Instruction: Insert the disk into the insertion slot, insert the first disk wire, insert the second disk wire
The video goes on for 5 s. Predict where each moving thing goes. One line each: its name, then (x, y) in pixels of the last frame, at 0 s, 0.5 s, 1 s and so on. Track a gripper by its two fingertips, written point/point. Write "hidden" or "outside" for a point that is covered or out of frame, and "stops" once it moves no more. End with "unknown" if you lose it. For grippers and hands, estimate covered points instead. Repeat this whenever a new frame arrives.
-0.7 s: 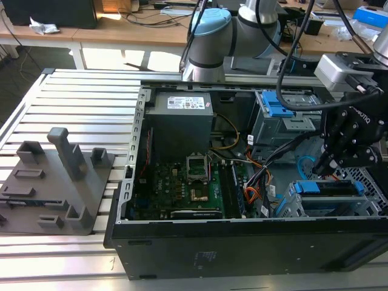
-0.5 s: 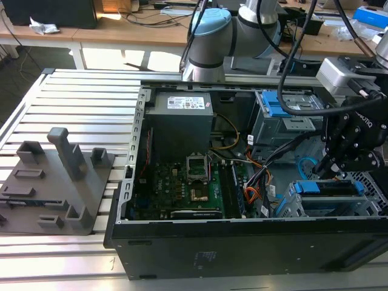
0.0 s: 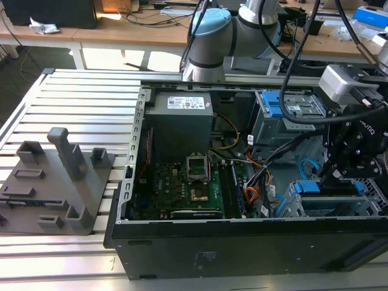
gripper: (327, 175)/(328, 179) (333, 176)/(335, 180) (334, 176)/(336, 179) (333, 178)/(335, 181) (334, 176)/(336, 179) (332, 176)/(334, 179) (332, 178)/(334, 181) (332, 180)/(334, 183) (331, 180)/(333, 184) (332, 177)/(336, 184) (342, 163)/(346, 170)

